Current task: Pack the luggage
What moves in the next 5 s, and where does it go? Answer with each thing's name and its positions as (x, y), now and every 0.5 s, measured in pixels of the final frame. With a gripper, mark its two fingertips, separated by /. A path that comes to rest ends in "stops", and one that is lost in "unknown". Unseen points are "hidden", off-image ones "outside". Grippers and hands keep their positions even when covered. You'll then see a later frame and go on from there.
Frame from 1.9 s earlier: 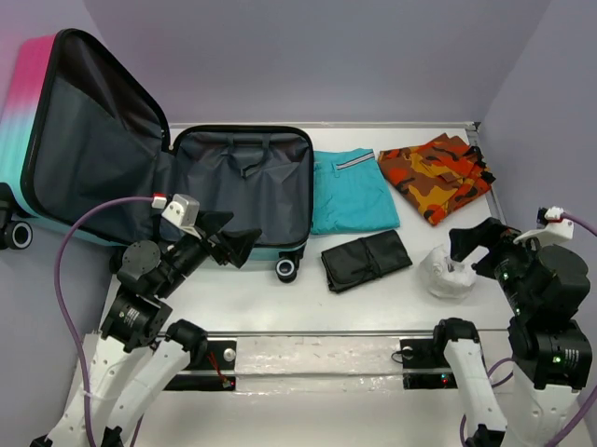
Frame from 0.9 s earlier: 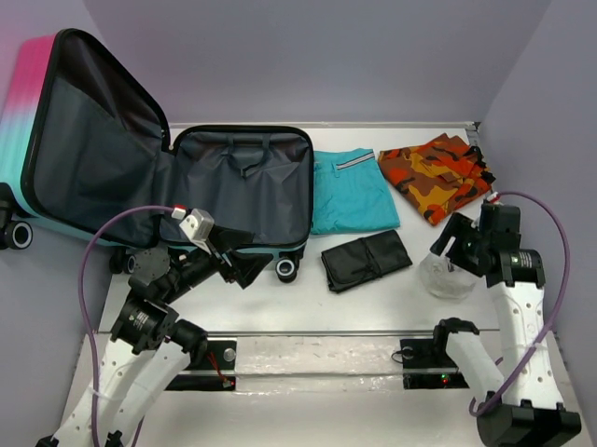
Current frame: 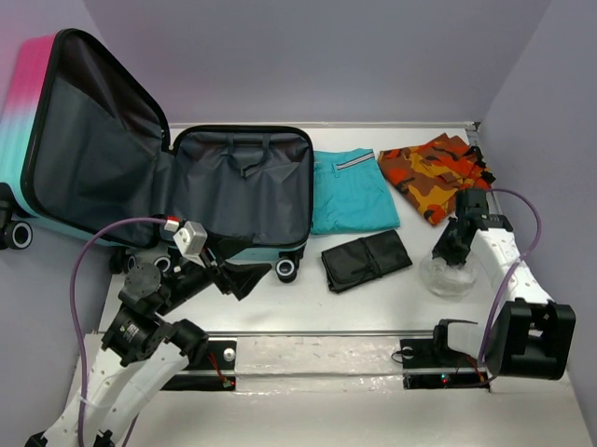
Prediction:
white cloth bag: (449, 271) (358, 187) (299, 167) (276, 160) stops
black roll-up pouch: (366, 261) (366, 261) (366, 261) (366, 261) (363, 260) (376, 246) (326, 224) (241, 204) stops
folded turquoise shorts: (351, 193) (351, 193) (351, 193) (351, 193) (351, 193) (351, 193) (351, 193) (351, 193) (351, 193) (354, 206) (360, 224)
robot's left gripper: (254, 240)/(272, 262) (247, 237)/(267, 254) (232, 232)/(255, 247) (233, 232)/(255, 247) (233, 232)/(256, 247) (234, 232)/(256, 247) (227, 229)/(251, 240) (223, 227)/(246, 236) (244, 226)/(257, 232) (277, 236)/(286, 240) (315, 275)/(329, 278)
robot's right gripper: (437, 258)/(442, 261) (353, 181)/(360, 182) (270, 176)/(299, 175) (397, 241)/(418, 253) (388, 254)/(407, 269) (409, 254)/(410, 255) (371, 146)/(372, 147) (265, 163)/(287, 172) (392, 200)/(405, 214) (391, 222)/(392, 222) (412, 249)/(412, 250)

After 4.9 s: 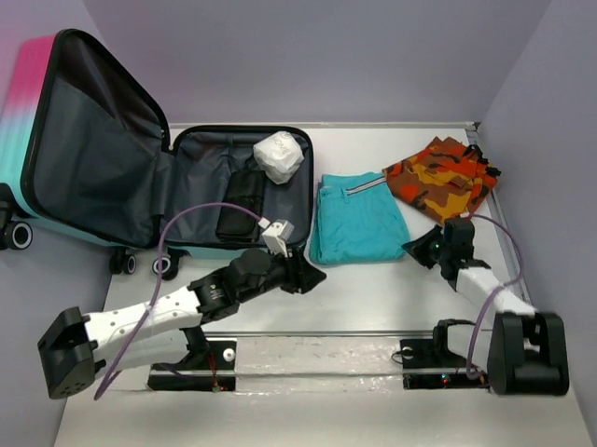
white cloth bag: (278, 156) (278, 156) (275, 148) (271, 143) stops
folded turquoise shorts: (358, 220) (366, 239) (366, 239) (366, 239) (366, 240) (372, 244) (378, 246) (377, 243) (370, 206) (369, 217) (380, 250)
robot's left gripper: (313, 269)/(325, 272) (308, 275)/(335, 277) (320, 242)/(347, 241) (311, 238)/(337, 235) (328, 228)/(356, 226) (322, 232)/(349, 231) (331, 234)/(353, 233) (345, 229)/(348, 229) (349, 178)/(352, 178) (329, 171)/(332, 171) (356, 242)/(360, 242)
robot's right gripper: (405, 246)/(405, 246) (410, 261)/(417, 271) (402, 261)/(416, 278) (400, 258)/(414, 275) (407, 265)/(412, 271) (421, 267)/(421, 268) (427, 265)/(428, 266) (426, 264)/(427, 264) (417, 230)/(417, 230) (409, 197)/(409, 198) (402, 273)/(416, 286)

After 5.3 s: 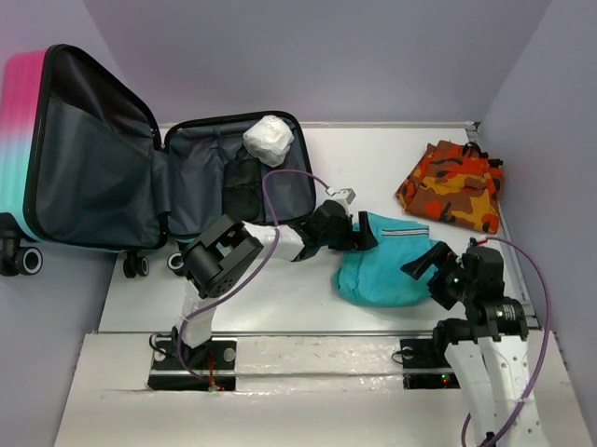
folded turquoise shorts: (389, 261) (401, 262) (394, 260) (386, 257) (373, 254) (374, 254) (373, 253) (377, 244) (363, 212) (298, 151) (215, 92)
robot's left gripper: (353, 242)/(377, 243) (363, 247)/(382, 252) (364, 250)/(383, 254) (357, 252)/(376, 256) (332, 250)/(355, 252) (333, 248)/(356, 251) (341, 243)/(357, 245) (351, 244)/(356, 245) (356, 208)/(360, 209) (261, 146)/(264, 145) (183, 81)/(186, 80)
robot's right gripper: (403, 267)/(423, 286) (440, 222)/(462, 247) (428, 252)/(450, 276) (424, 253)/(439, 270) (387, 230)/(408, 249) (404, 242)/(426, 261) (392, 246)/(404, 256) (401, 246)/(403, 248) (406, 211)/(408, 212) (313, 153)/(315, 155) (243, 94)/(244, 95)

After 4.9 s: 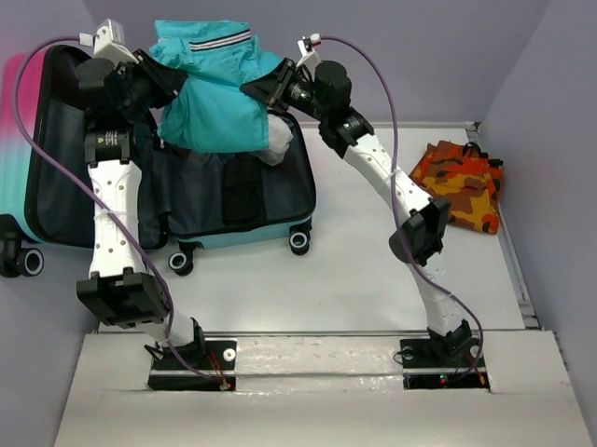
folded turquoise shorts: (214, 88) (221, 125) (228, 163) (232, 183) stops
folded orange camouflage pants: (452, 185) (452, 185) (452, 185) (452, 185) (452, 185) (428, 191) (394, 198) (361, 206) (376, 206) (402, 205) (417, 202)
robot's left gripper: (181, 75)/(183, 73) (202, 194)/(219, 180) (183, 158)/(208, 143) (223, 157)/(253, 151) (279, 195)/(308, 205) (292, 203)/(320, 214) (301, 209)/(328, 219) (333, 196)/(362, 203) (334, 181)/(362, 183) (341, 188)/(369, 191) (355, 197)/(381, 197)
robot's right gripper: (244, 89)/(245, 90) (250, 176)/(260, 182) (260, 160)/(282, 167) (390, 175)/(391, 176) (441, 213)/(454, 239) (449, 207)/(453, 219) (417, 210)/(418, 211) (378, 222)/(396, 239) (382, 213)/(398, 234) (400, 214)/(401, 216) (447, 224)/(448, 226)

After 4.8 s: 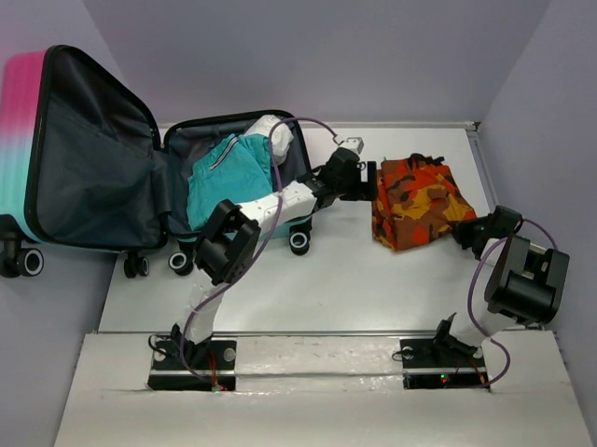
folded orange camouflage pants: (418, 202) (416, 202) (413, 204) (408, 204) (401, 201) (386, 176) (287, 137) (240, 165) (233, 178) stops
robot's left gripper: (351, 191)/(378, 193) (369, 190)/(394, 187) (365, 181)/(389, 178) (379, 183)/(385, 183) (384, 171)/(385, 171) (369, 132)/(370, 132) (258, 93)/(258, 93) (168, 164)/(191, 147) (141, 140)/(176, 121) (86, 247)/(119, 216) (69, 256)/(98, 227)
robot's right gripper: (449, 222)/(449, 224) (445, 224)/(446, 226) (440, 228)/(440, 229) (438, 228)/(439, 230) (434, 228)/(435, 229) (427, 193)/(427, 194) (334, 149)/(335, 150) (261, 187)/(279, 195) (268, 181)/(291, 186) (306, 179)/(331, 183) (311, 192)/(336, 194)

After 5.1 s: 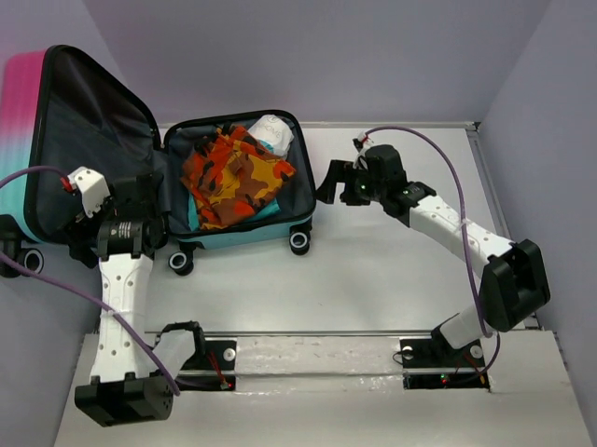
pink and teal suitcase: (139, 167) (145, 155) (219, 155) (237, 168) (237, 168) (246, 168) (291, 169) (320, 177) (320, 176) (319, 176) (312, 180)
robot's left gripper: (72, 253)/(100, 227) (89, 214)/(90, 214) (237, 191)/(246, 193) (249, 167)/(292, 167) (120, 154)/(146, 134) (132, 188)/(152, 170) (204, 223)/(224, 204) (173, 140)/(197, 117) (203, 129)/(223, 114) (224, 153)/(243, 140) (223, 228)/(247, 217)
robot's right gripper: (314, 195)/(338, 196) (315, 200)/(339, 200) (322, 203)/(346, 206) (357, 200)/(371, 204) (347, 175)/(347, 175) (332, 163)/(332, 163) (381, 156)/(381, 156) (420, 123)/(441, 132) (403, 219)/(403, 219) (392, 200)/(392, 200) (358, 124)/(361, 125)

